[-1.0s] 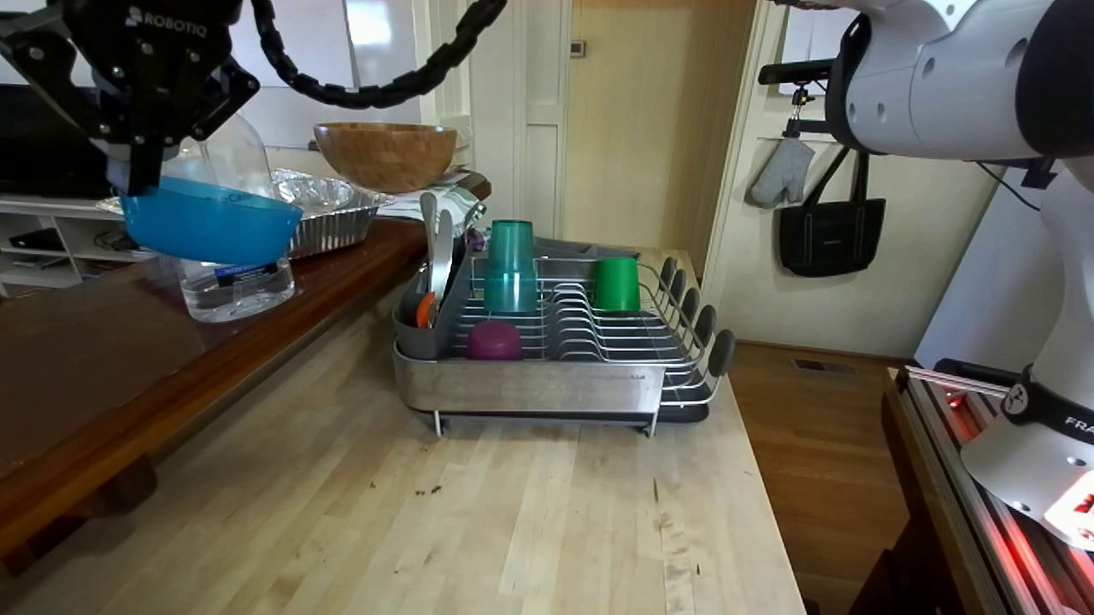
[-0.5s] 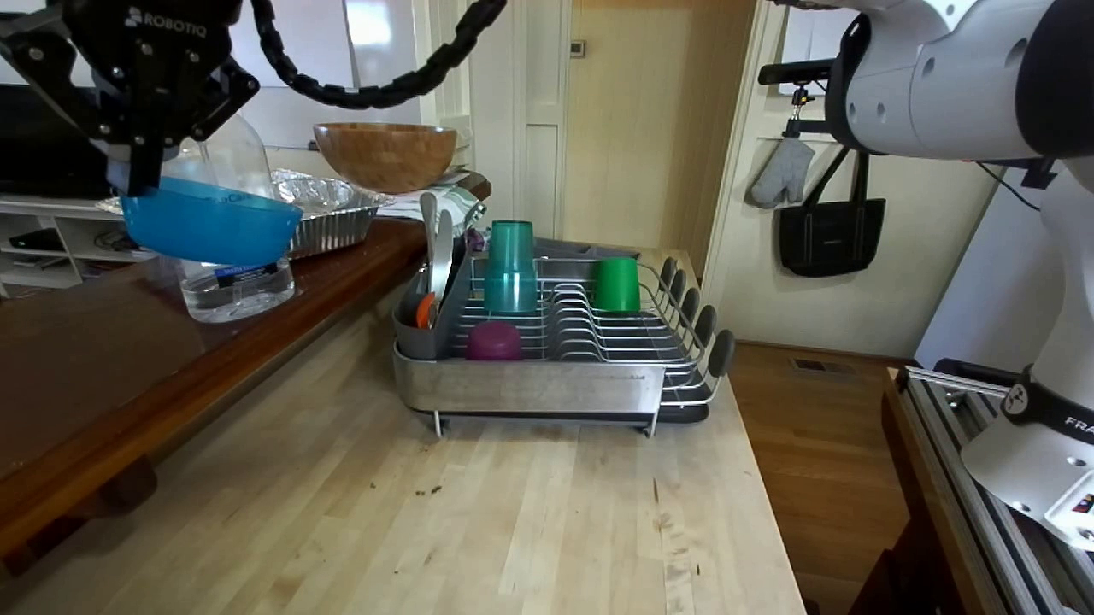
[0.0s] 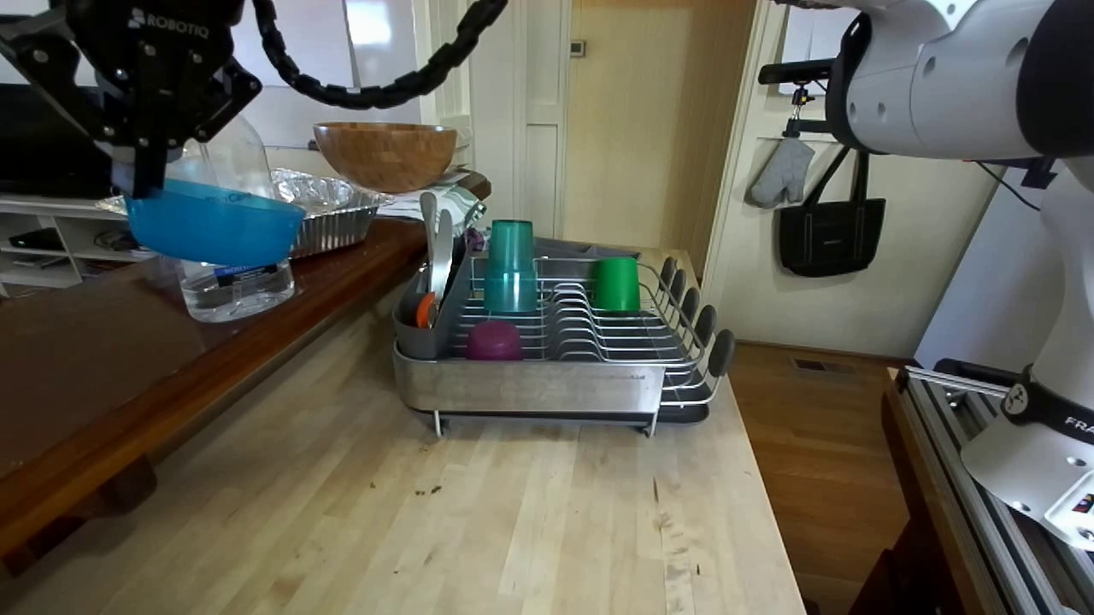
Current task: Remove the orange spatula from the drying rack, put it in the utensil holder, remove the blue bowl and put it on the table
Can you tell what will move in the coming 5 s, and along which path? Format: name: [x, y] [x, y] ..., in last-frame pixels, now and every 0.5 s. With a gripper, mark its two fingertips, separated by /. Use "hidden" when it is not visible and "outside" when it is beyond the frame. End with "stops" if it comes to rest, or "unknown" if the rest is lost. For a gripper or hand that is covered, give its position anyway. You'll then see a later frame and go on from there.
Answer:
blue plastic bowl: [214, 224] [236, 235] [337, 237] [389, 229] [229, 208] [135, 231] [133, 252] [163, 290] [207, 301] [290, 351] [313, 424]
gripper: [137, 191]/[143, 190] [164, 208]/[169, 207] [273, 219]/[277, 218] [336, 219]/[340, 217] [141, 181]/[147, 180] [20, 189]/[29, 189] [42, 201]/[50, 201] [78, 266]/[85, 265] [142, 297]/[147, 295] [151, 273]/[196, 253] [86, 261]/[197, 219]

